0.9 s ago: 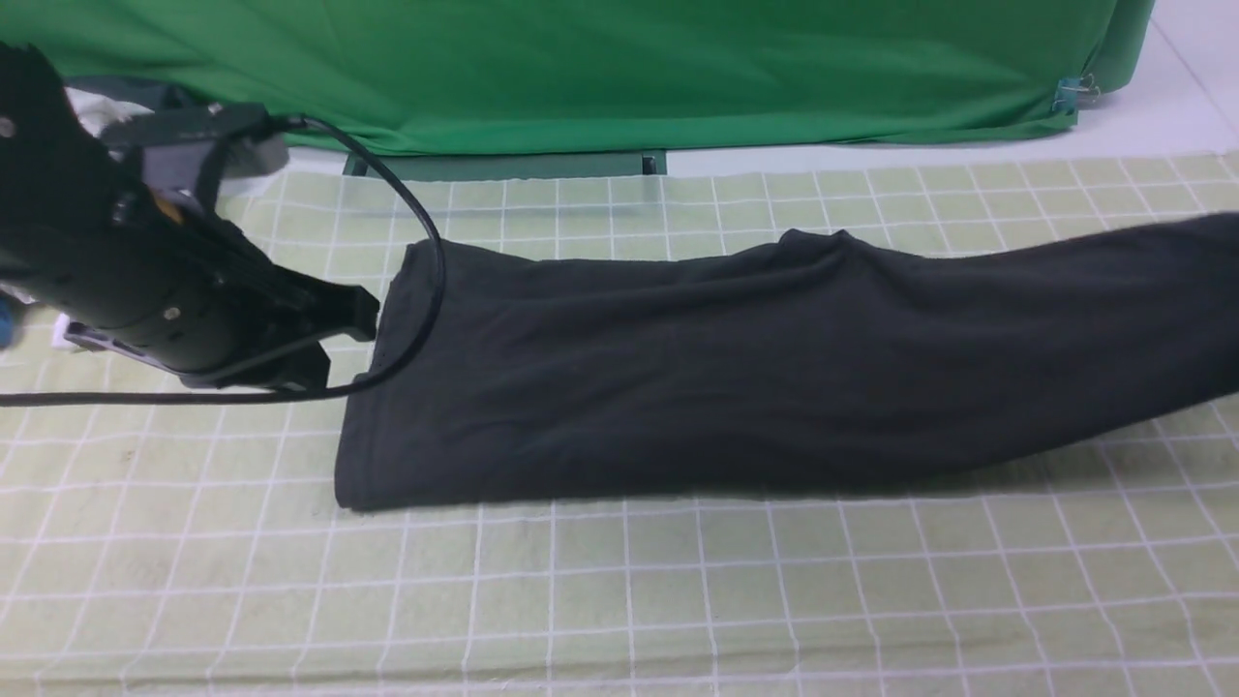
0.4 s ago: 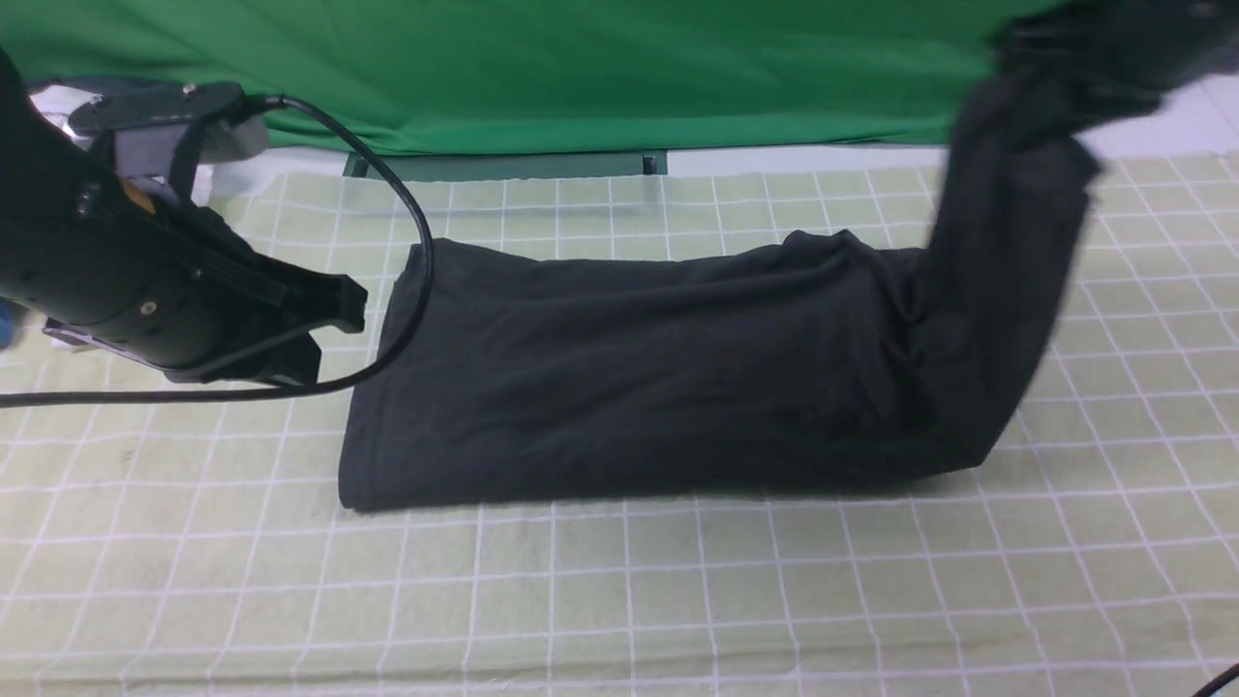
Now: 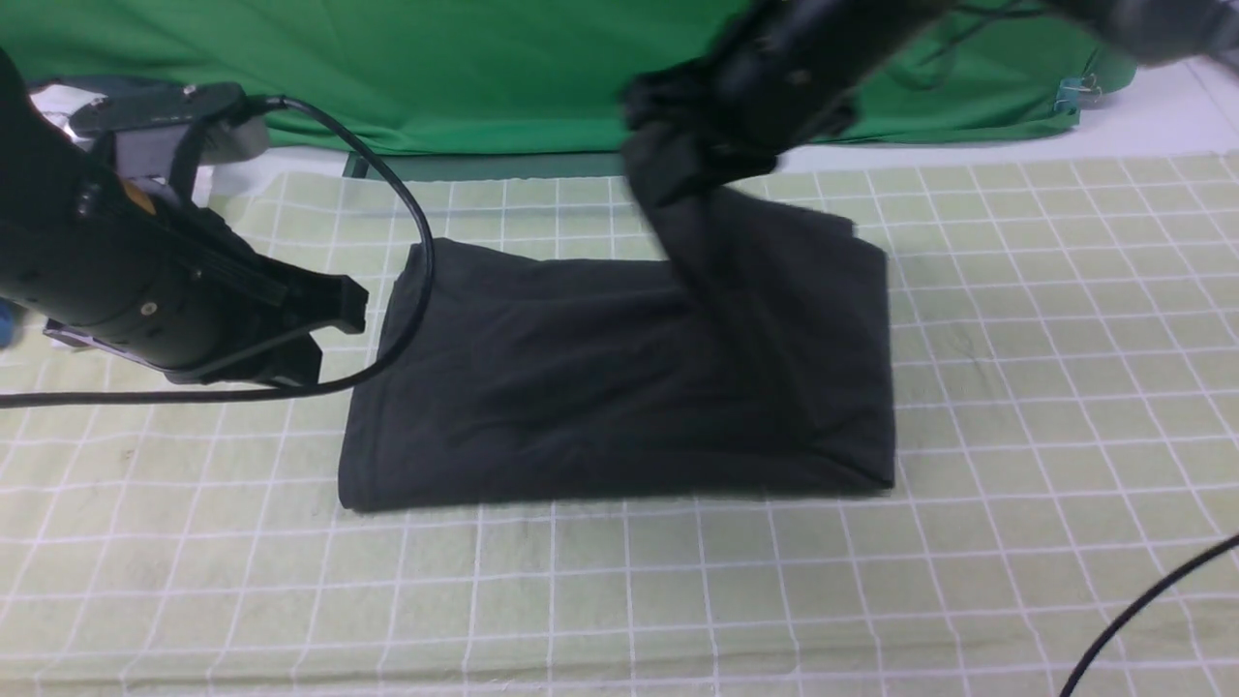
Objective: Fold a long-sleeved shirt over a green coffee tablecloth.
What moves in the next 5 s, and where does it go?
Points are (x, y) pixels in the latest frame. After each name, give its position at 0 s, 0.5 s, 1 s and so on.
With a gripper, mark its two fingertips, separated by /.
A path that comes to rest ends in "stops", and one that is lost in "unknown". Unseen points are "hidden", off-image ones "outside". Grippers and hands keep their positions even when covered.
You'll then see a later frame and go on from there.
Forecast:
dark grey long-sleeved shirt: (629, 364) (596, 375) (585, 376) stops
robot's left gripper: (304, 367)/(306, 367) (276, 381)/(278, 381) (275, 382)/(276, 382) (413, 353)/(414, 352) (395, 432)/(397, 432) (366, 456)/(368, 456) (190, 250)/(192, 250) outside (74, 444)/(76, 444) (50, 404)/(53, 404) (49, 404)/(52, 404)
robot's right gripper: (652, 184)/(659, 184) (409, 304)/(419, 304) (380, 308)/(447, 294) (626, 137)/(627, 137) (705, 395)/(706, 394) (753, 453)/(754, 453) (928, 5)/(929, 4) outside outside outside outside

